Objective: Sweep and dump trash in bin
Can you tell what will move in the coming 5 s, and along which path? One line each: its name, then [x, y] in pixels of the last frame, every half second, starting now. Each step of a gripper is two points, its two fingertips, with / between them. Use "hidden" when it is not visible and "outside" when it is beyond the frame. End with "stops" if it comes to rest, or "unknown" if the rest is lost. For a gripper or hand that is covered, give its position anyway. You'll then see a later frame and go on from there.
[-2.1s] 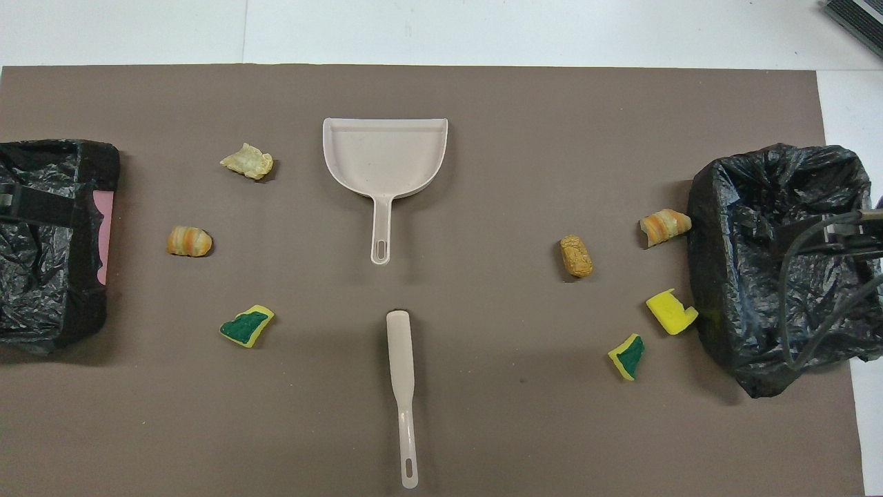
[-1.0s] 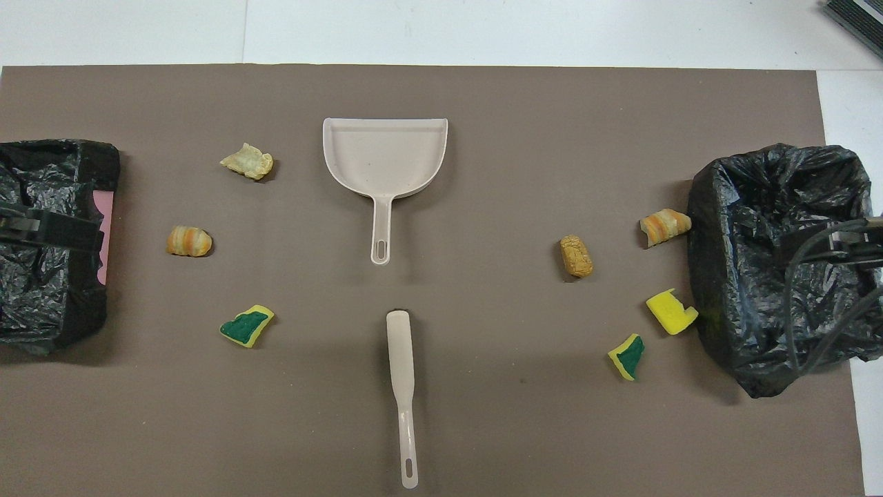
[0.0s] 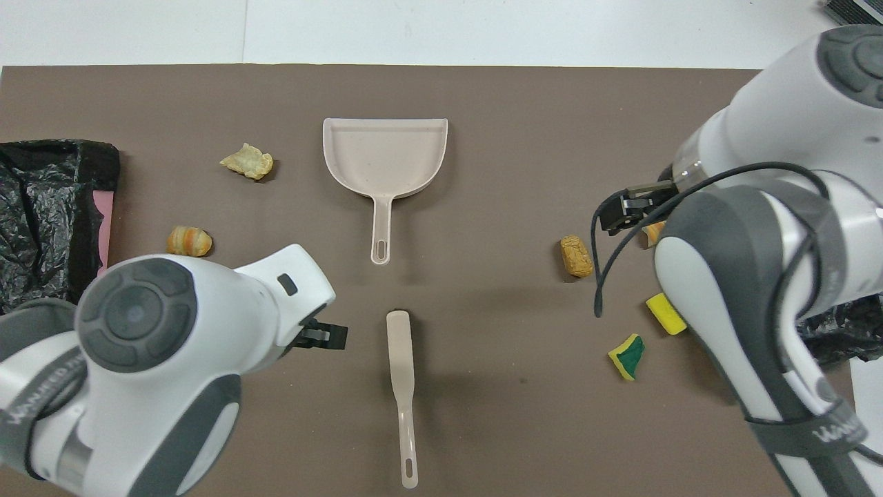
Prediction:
beige dustpan: [385, 168] [385, 168] [385, 168] [385, 168] [388, 165] [409, 143] [428, 125] [424, 172] [417, 196] [418, 273] [421, 282]
beige hand brush: [403, 392] [403, 392] [403, 392] [403, 392] [397, 388] [355, 362] [307, 329] [199, 236] [188, 208] [202, 169] [208, 190]
pale bread chunk: [248, 163] [248, 163] [248, 163] [248, 163] [248, 163] [248, 163] [248, 163] [248, 163] [249, 163] [252, 164] [263, 180]
robot's left gripper: [334, 337]/[270, 328] [402, 396]/[345, 386] [432, 441]/[379, 434] [426, 442]/[391, 440] [414, 439]/[398, 439] [366, 415]/[350, 416] [269, 345]/[253, 345] [188, 269]/[171, 268] [176, 213]/[160, 207] [166, 209]/[155, 198] [180, 242]/[171, 230]
robot's right gripper: [667, 219]/[603, 226] [538, 226]/[479, 231] [435, 235]/[380, 233] [413, 233]/[362, 233] [397, 233]/[377, 233] [419, 208]/[402, 208] [465, 196]/[447, 201] [486, 216]/[474, 229] [493, 240]/[488, 257] [496, 254]/[497, 272] [503, 263]/[504, 281]

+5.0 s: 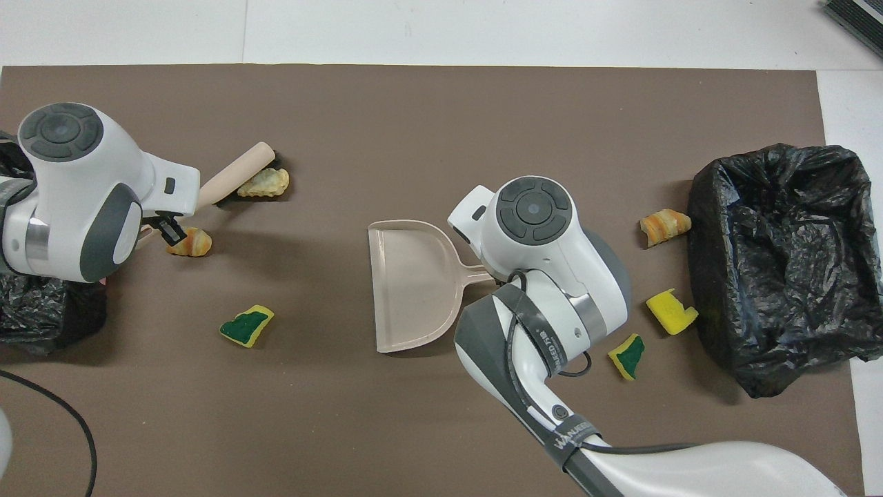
beige hand brush: [208, 192] [240, 243] [194, 237] [138, 243] [167, 261] [253, 273] [334, 293] [363, 310] [301, 330] [219, 360] [219, 365]
pale bread chunk: [263, 181] [299, 248] [299, 248] [299, 248] [299, 248] [332, 248] [379, 245] [403, 242] [398, 245] [390, 251] [390, 251]
striped croissant piece: [189, 242] hidden hidden [189, 242] [208, 242] [286, 254] [367, 271] [402, 280] [396, 284] [389, 289] [389, 290]
robot's left gripper: [182, 246]/[173, 234] [196, 276]/[188, 264] [128, 280]/[113, 271] [134, 302]/[117, 301] [161, 305]/[145, 307] [256, 314]/[241, 314] [341, 342]/[326, 341] [387, 348]/[372, 351] [313, 373]/[296, 378] [234, 402]/[216, 410] [250, 402]/[235, 412]

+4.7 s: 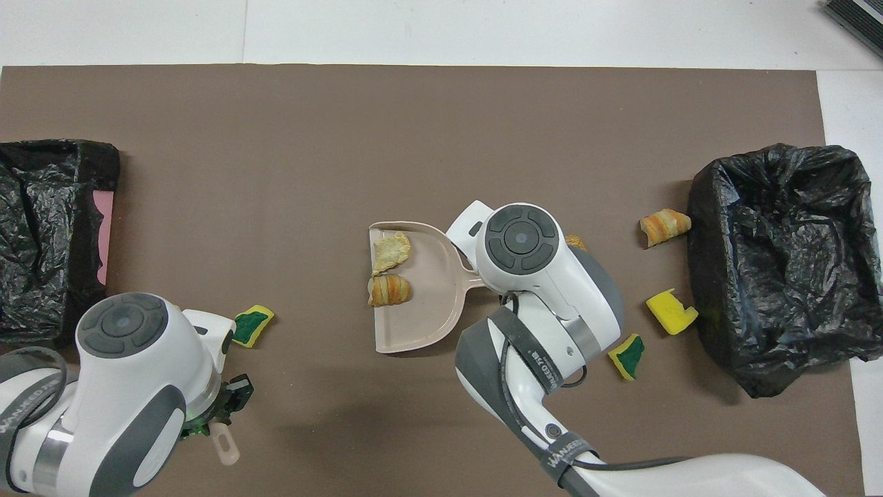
beige dustpan: [421, 284] [421, 284] [419, 284] [418, 282] [420, 280] [435, 269] [472, 248] [521, 229] [644, 211] [771, 224] [850, 235]
beige hand brush: [197, 378] [240, 352] [283, 322] [360, 315] [373, 322] [351, 332] [359, 363] [377, 390] [384, 414] stops
pale bread chunk: [390, 251] [390, 251] [389, 251] [394, 249] [397, 246] [411, 235] [449, 213] [495, 197] [614, 177] [739, 188] [821, 198]
striped croissant piece: [389, 290] [389, 290] [387, 290] [426, 288] [434, 294] [450, 284] [490, 262] [537, 248] [654, 231] [779, 243] [858, 255]
green and yellow sponge piece: [247, 326] [266, 320] [303, 298] [382, 285] [399, 297] [407, 290] [442, 269] [490, 253] [607, 236] [731, 249] [815, 260]
robot's left gripper: [224, 417]/[207, 426] [276, 382]/[263, 392] [337, 340]/[324, 349] [390, 352]/[376, 358] [399, 361]/[384, 366] [358, 379]/[342, 382] [370, 408]/[354, 410] [398, 461]/[381, 462] [401, 474]/[385, 476] [397, 470]/[381, 472] [395, 445]/[357, 448]
robot's right gripper: [501, 266]/[503, 284] [502, 268]/[503, 285] [498, 269]/[499, 286] [497, 271]/[497, 288] [499, 272]/[499, 289] [514, 261]/[514, 278] [559, 234]/[559, 252] [654, 203]/[656, 221] [759, 189]/[761, 209] outside outside

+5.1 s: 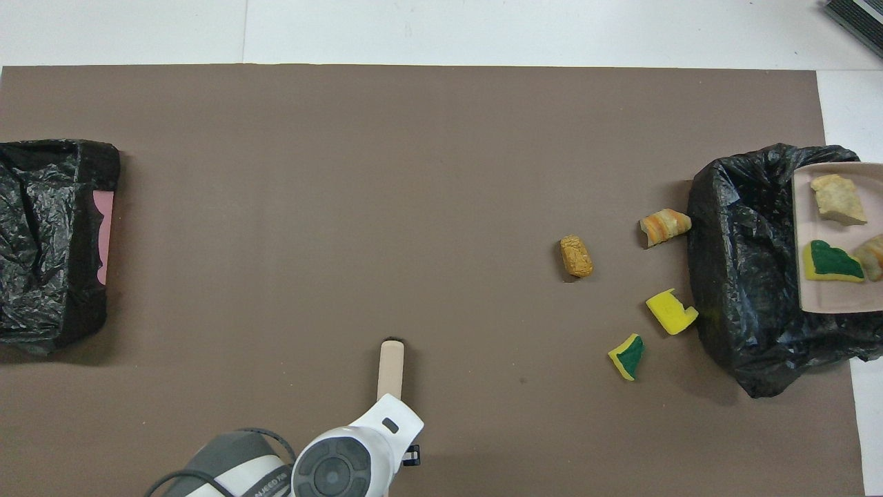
beige dustpan: [866, 236] [874, 246] [880, 255] [872, 255] [750, 230] [629, 207] [549, 196] [480, 195] [435, 193] [403, 189] [403, 192]
pale bread chunk: [837, 199] [825, 202] [812, 204] [806, 200] [806, 200] hidden [806, 200] stops
striped croissant piece: [875, 257] [853, 260] [832, 264] hidden [831, 265] hidden [831, 265] stops
green and yellow sponge piece: [832, 262] [814, 268] [799, 273] [815, 272] [815, 272] hidden [815, 272] stops
robot's left gripper: [396, 425]/[349, 429] [359, 333]/[300, 331] [234, 259]/[160, 250] [86, 239]/outside [34, 221]/outside [25, 228]/outside stops
robot's right gripper: outside outside outside outside [865, 228]/[862, 250] [717, 243]/[707, 259] [609, 258]/[594, 268] [503, 268]/[484, 271] [423, 265]/[406, 265] [418, 253]/[382, 251] [423, 269]/[370, 267]

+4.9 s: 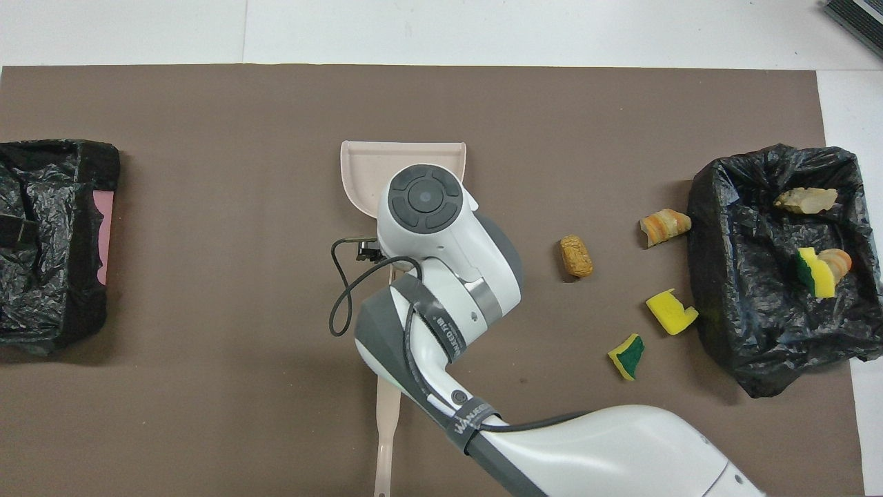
beige hand brush: [388, 416] [388, 416] [388, 416] [388, 416] [388, 416] [394, 414] [414, 407] [521, 354] [563, 350] [630, 363] [632, 367]
yellow sponge piece: [671, 312] [671, 312] [671, 312] [671, 312] [671, 312] [671, 312] [671, 312] [671, 312] [671, 312] [671, 312] [646, 297]
robot's left gripper: [24, 231]/outside [25, 231]/outside [39, 221]/outside [185, 196]/[111, 175] [323, 196]/[262, 183] [414, 231]/[360, 225] [418, 248]/[366, 242] [421, 252]/[376, 247] [407, 250]/[390, 248] [385, 240]/[368, 234] [354, 252]/[342, 239]
robot's right gripper: [431, 258]/[378, 257] [407, 331]/[352, 328] [421, 406]/[367, 405] [417, 444]/[368, 440] [401, 459]/[374, 457] [397, 469]/[382, 468] [429, 442]/[414, 439] [522, 402]/[507, 396] [611, 405]/[595, 398] [655, 432]/[639, 424] [633, 409]/[618, 403]

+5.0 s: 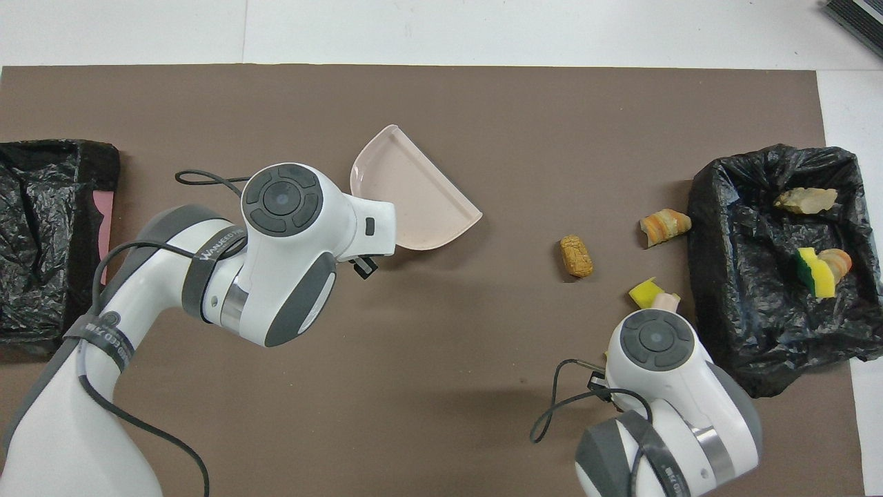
beige dustpan: [402, 202] [399, 228] [395, 253] [398, 261] [410, 277] [409, 284] [408, 282] [413, 290] [421, 304] [426, 313] [426, 313]
beige hand brush: [636, 369] [572, 342] hidden hidden [531, 294] [485, 308] [513, 287] [581, 260] [636, 258] [617, 271] [543, 274]
golden brown nugget: [575, 255] [558, 247] hidden [542, 244] [516, 252] [439, 273] [403, 283] [409, 291] [417, 306] [422, 315] [422, 315]
yellow sponge piece: [651, 298] [575, 277] hidden [529, 280] [510, 285] [450, 304] [426, 315] [432, 324] [439, 338] [444, 347] [444, 347]
robot's left gripper: [356, 252]/[344, 239] [340, 273]/[332, 257] [329, 287]/[323, 270] [342, 305]/[338, 288] [349, 311]/[345, 294] [339, 304]/[335, 288] [339, 305]/[335, 288] [345, 319]/[343, 302] [355, 334]/[353, 317] stops
robot's right gripper: [637, 411]/[622, 405] [556, 379]/[541, 374] [568, 343]/[552, 339] [605, 326]/[589, 326] [584, 321]/[570, 324] [499, 351]/[485, 355] [513, 340]/[499, 343] [631, 289]/[616, 291] [681, 299]/[665, 300] [616, 304]/[602, 306] [536, 318]/[522, 320]

